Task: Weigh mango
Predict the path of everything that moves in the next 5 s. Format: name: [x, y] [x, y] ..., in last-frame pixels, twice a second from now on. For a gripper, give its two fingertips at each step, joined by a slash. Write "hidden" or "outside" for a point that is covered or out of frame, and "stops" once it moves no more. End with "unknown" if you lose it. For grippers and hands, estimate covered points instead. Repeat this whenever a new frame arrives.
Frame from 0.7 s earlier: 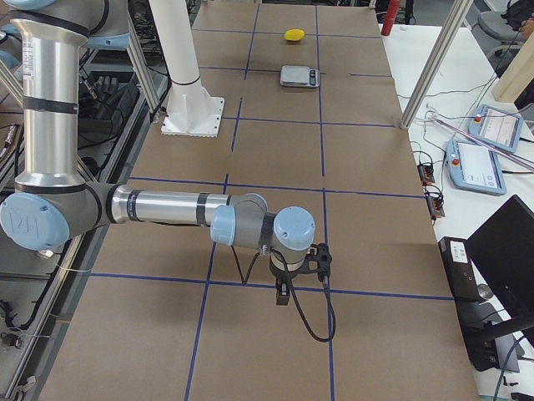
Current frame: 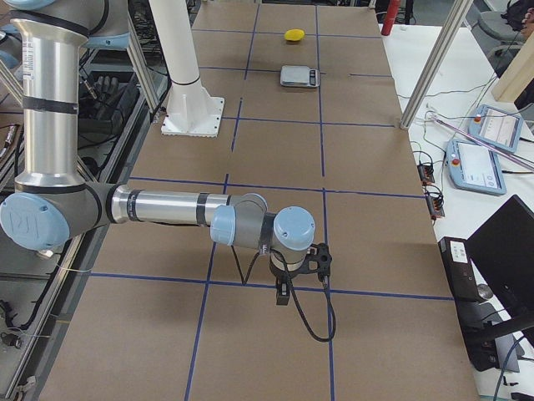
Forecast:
yellow mango: [294, 35] [294, 35] [294, 35] [294, 35] [294, 35] [294, 35] [298, 27] [300, 32] [300, 51] [300, 62] [300, 64]
right gripper: outside outside outside [295, 32]/[296, 26] [295, 35]/[296, 30] [295, 39]/[295, 34] [298, 33]/[299, 28] [301, 37]/[301, 32] [302, 57]/[302, 52] [303, 63]/[303, 57] [306, 58]/[306, 53]

